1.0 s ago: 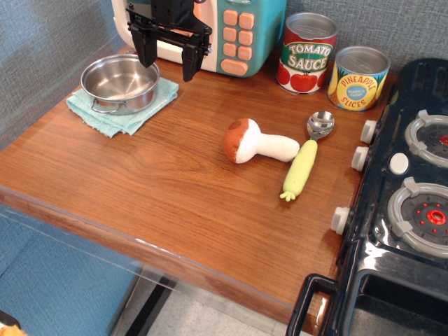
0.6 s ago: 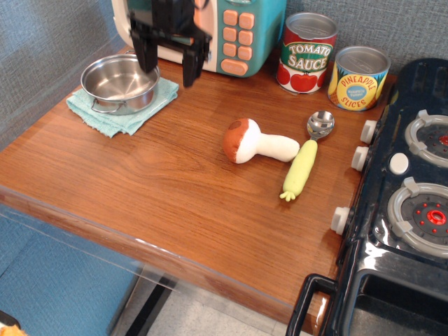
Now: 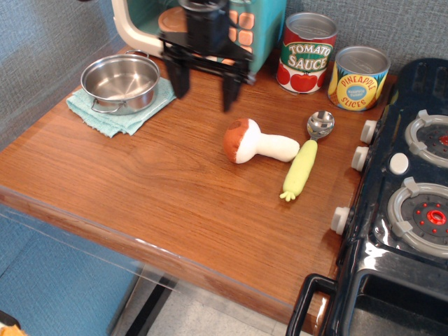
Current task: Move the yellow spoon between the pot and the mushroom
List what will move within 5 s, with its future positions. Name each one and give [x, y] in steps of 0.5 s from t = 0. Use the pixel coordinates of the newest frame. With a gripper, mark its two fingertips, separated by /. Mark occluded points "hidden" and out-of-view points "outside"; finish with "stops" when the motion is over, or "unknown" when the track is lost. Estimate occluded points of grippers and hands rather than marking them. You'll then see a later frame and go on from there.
yellow-handled metal spoon: [307, 156] [307, 156] [307, 156] [309, 156] [316, 152] [275, 70] [176, 81] [164, 116] [168, 132] [171, 135] [174, 139]
black robot gripper: [180, 98]/[227, 111] [248, 135]/[300, 158] [279, 174]/[328, 201] [284, 177]/[319, 194] [292, 173]/[321, 186] [244, 96]/[272, 107] [150, 101]/[172, 111] [138, 132]/[159, 144] [141, 146]/[162, 159] [137, 137]/[170, 152] [133, 127]/[177, 145]

